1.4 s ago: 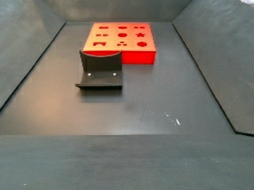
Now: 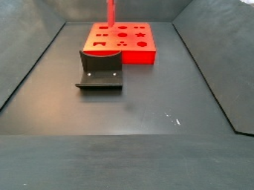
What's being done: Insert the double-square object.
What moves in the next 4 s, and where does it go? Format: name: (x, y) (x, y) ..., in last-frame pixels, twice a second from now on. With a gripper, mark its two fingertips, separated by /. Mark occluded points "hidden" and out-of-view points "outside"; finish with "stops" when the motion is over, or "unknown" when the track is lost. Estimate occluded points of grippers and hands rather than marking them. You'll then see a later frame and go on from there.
red double-square peg: (111, 11) (105, 12) (100, 13) (101, 13) (102, 14) (101, 17) (100, 19) (102, 21) (103, 23)
robot gripper: (115, 3)/(107, 3) (109, 5)/(101, 3) (102, 6)/(98, 4) (102, 7)/(100, 4) (102, 8)/(102, 5) (99, 11)/(102, 8) (99, 13)/(101, 11) (100, 14)/(103, 12) (102, 17)/(103, 15)

